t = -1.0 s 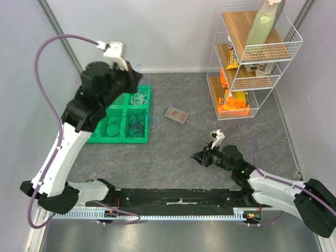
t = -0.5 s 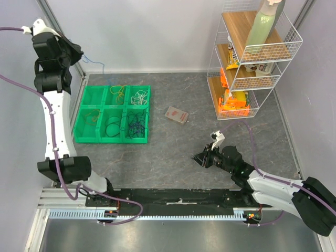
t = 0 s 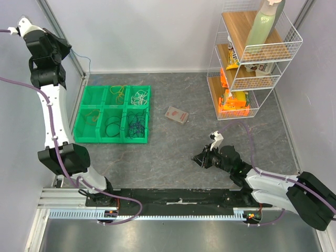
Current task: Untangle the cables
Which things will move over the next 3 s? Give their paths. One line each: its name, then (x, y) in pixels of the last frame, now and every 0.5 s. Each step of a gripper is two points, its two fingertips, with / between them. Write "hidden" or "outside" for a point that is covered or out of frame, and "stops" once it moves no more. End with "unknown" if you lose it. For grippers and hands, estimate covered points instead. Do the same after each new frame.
thin blue cable: (90, 70) (91, 80) (92, 89) (93, 95) stops
robot's left gripper: (65, 40)/(65, 40) (69, 50)/(69, 50) (68, 55)/(68, 55) (87, 81)/(87, 81) (91, 94)/(92, 91) (90, 91)/(93, 80) (162, 115)/(171, 112)

